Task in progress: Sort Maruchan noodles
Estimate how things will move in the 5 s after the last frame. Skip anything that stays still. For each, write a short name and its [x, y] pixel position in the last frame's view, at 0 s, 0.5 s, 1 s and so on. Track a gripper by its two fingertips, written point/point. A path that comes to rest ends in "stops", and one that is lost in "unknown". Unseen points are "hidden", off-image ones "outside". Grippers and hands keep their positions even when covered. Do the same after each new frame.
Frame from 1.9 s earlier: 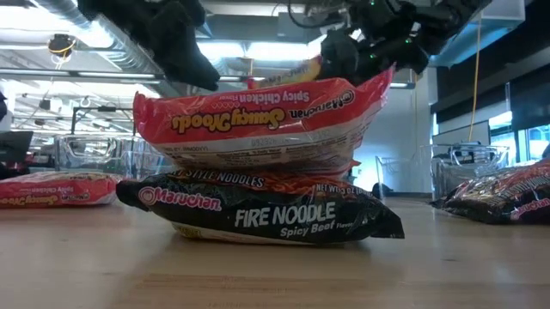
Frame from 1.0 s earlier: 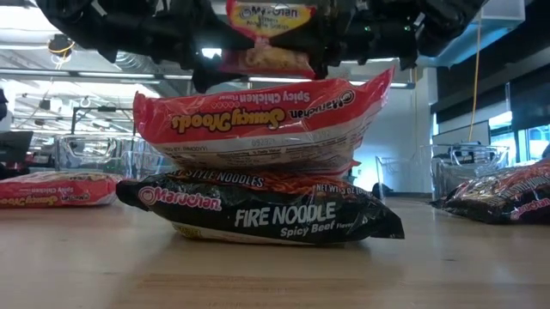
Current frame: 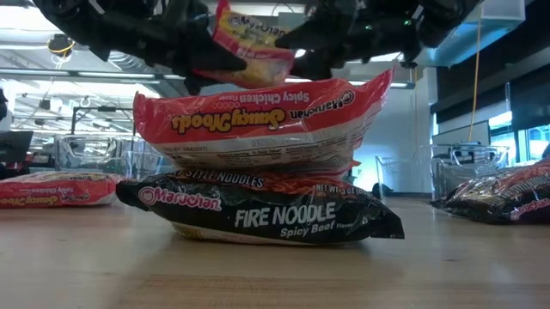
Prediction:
pink and yellow ramen packet: [247, 50] [248, 71] [250, 75] [250, 75] [252, 73] [259, 66] [268, 66] [274, 81] hidden hidden hidden
robot's left gripper: [245, 76]/[245, 68] [235, 105]/[235, 99] [235, 108]/[235, 103] [235, 107]/[236, 102] [235, 109]/[236, 102] [220, 95]/[223, 84] [213, 99]/[214, 88] stops
robot's right gripper: [277, 47]/[277, 69] [283, 33]/[285, 53] [255, 51]/[259, 70] [242, 81]/[245, 97] [240, 85]/[240, 90] [257, 74]/[257, 76] [270, 81]/[272, 82] [264, 78]/[265, 81] [265, 135]/[266, 137] [269, 154]/[270, 154] [266, 161]/[267, 161]

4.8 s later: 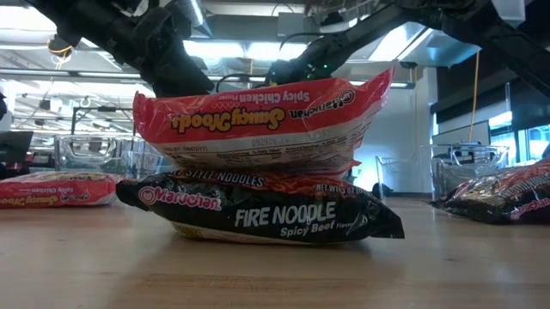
robot's left gripper: [212, 99]/[214, 89] [213, 99]/[214, 89] [213, 99]/[213, 88] [212, 98]/[212, 87] [212, 98]/[212, 87] [211, 94]/[209, 82] [192, 83]/[181, 63] [166, 84]/[147, 53] outside outside outside
robot's right gripper: [270, 160]/[270, 161] [270, 167]/[270, 167] [269, 168]/[271, 167] [271, 158]/[273, 157] [304, 111]/[306, 117] [334, 120]/[334, 125] [315, 114]/[312, 126] [309, 72]/[301, 95] [314, 98]/[304, 118] [310, 127]/[300, 142] [304, 123]/[295, 138]

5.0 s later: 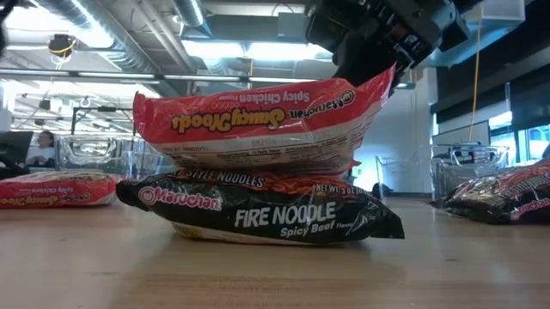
pink and yellow ramen packet: hidden hidden [62, 203] [56, 191] [47, 171] [57, 169] [78, 176] [95, 187] [85, 181] [80, 159] [150, 111]
robot's left gripper: outside [23, 205]/outside [114, 116]/[94, 73] outside outside outside [10, 225]/outside [30, 218]/outside [26, 220]/outside outside outside
robot's right gripper: [304, 123]/[295, 138] [286, 100]/[281, 120] [261, 64]/[262, 91] [171, 66]/[192, 112] [117, 114]/[149, 164] [101, 95]/[133, 158] [94, 93]/[129, 153] [88, 153]/[125, 199] [78, 145]/[99, 174] [104, 141]/[111, 151] [173, 70]/[175, 78]

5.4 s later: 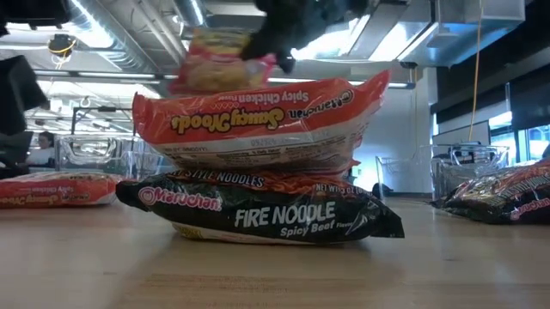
pink and yellow ramen packet: [222, 68] [270, 107] hidden hidden hidden hidden hidden hidden hidden hidden hidden
robot's left gripper: [17, 130]/outside [103, 139]/[76, 111] [152, 136]/[134, 108] [160, 133]/[144, 104] [160, 132]/[144, 103] [160, 132]/[144, 103] [178, 122]/[164, 96] [177, 119]/[164, 94] [170, 133]/[155, 107] [171, 132]/[157, 105] [165, 147]/[148, 121]
robot's right gripper: [245, 59]/[246, 64] [278, 103]/[278, 104] [279, 151]/[278, 151] [281, 167]/[280, 167] [284, 169]/[283, 167] [298, 146]/[296, 147] [353, 80]/[344, 98] [420, 93]/[409, 110] [539, 128]/[528, 133] [442, 110]/[441, 127] [393, 90]/[390, 134]

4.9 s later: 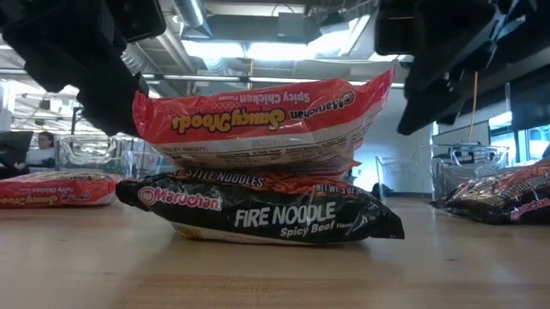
red Saucy Noods packet: [260, 127] [260, 127] [254, 125] [249, 133] [262, 142] [260, 147] [254, 152] [255, 156] [270, 160] [282, 164] [266, 176]
black Fire Noodle packet: [260, 208] [260, 208] [261, 209] [261, 209] [261, 209] [261, 209] [259, 209] [259, 209] [263, 210] [276, 211] [279, 211]
robot's left gripper: [165, 139]/[148, 113] [178, 164]/[164, 142] [194, 150]/[179, 127] [203, 144]/[188, 120] [233, 141]/[227, 126] [244, 134]/[240, 118] [246, 123]/[242, 106] [174, 155]/[164, 144] [188, 186]/[179, 179] [206, 180]/[201, 170] [218, 162]/[213, 144]
robot's right gripper: [404, 91]/[400, 130] [355, 110]/[366, 164] [320, 104]/[335, 160] [288, 99]/[304, 147] [289, 124]/[308, 164] [285, 122]/[304, 161] [286, 143]/[306, 183] [298, 135]/[310, 168] [353, 126]/[350, 154] [362, 132]/[354, 145] [353, 178]/[349, 178]

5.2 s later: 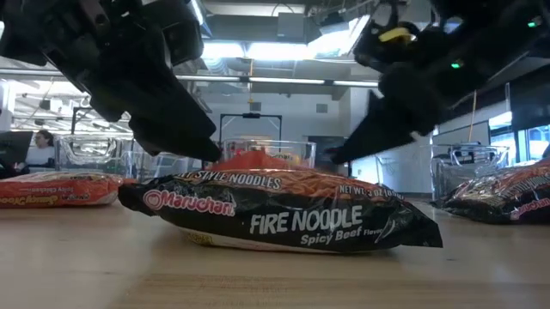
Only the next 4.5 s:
red Saucy Noods packet: [260, 180] [260, 180] [271, 182] [290, 179] [296, 186] [297, 186] [300, 181] [303, 169] [318, 138] [362, 87]
black Fire Noodle packet: [281, 211] [281, 211] [295, 213] [319, 217] [325, 218] [325, 218] [338, 221] [355, 224] stops
robot's left gripper: [220, 157]/[214, 136] [207, 140]/[200, 119] [192, 183]/[191, 181] [214, 192]/[213, 183] [216, 186]/[215, 177] [218, 185]/[216, 178] [232, 204]/[232, 200] [247, 193]/[250, 186] [221, 149]/[217, 137] [224, 86]/[222, 70]
robot's right gripper: [329, 161]/[337, 158] [327, 131]/[336, 147] [312, 157]/[329, 192] [298, 169]/[314, 199] [336, 134]/[349, 179] [290, 171]/[321, 220] [264, 155]/[289, 204] [266, 158]/[278, 186] [281, 132]/[284, 144] [346, 75]/[346, 79]

